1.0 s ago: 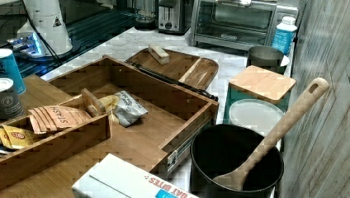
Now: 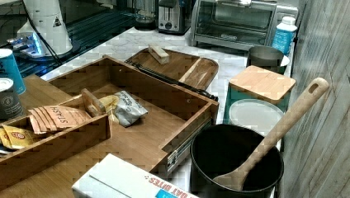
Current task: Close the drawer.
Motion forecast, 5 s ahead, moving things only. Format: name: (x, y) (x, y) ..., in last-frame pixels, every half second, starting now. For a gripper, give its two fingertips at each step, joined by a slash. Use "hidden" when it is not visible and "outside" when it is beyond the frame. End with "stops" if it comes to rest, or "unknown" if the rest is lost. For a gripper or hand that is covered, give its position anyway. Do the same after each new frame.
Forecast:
wooden drawer with black handle: (133, 108) (133, 108) (133, 108) (133, 108) (131, 110) (126, 113) (122, 116) (114, 122) (95, 137) (76, 152) (72, 155)
silver packet: (130, 108) (130, 108) (130, 108) (130, 108) (128, 109) (123, 112) (118, 115) (114, 118) hidden hidden hidden
black robot gripper: outside outside (186, 55)/(190, 56) (183, 72)/(187, 73) (179, 84)/(183, 85) (173, 87)/(177, 88) (166, 90)/(170, 91) (158, 94)/(162, 96) (140, 107)/(144, 109) (122, 119)/(126, 121) (118, 121)/(122, 123)

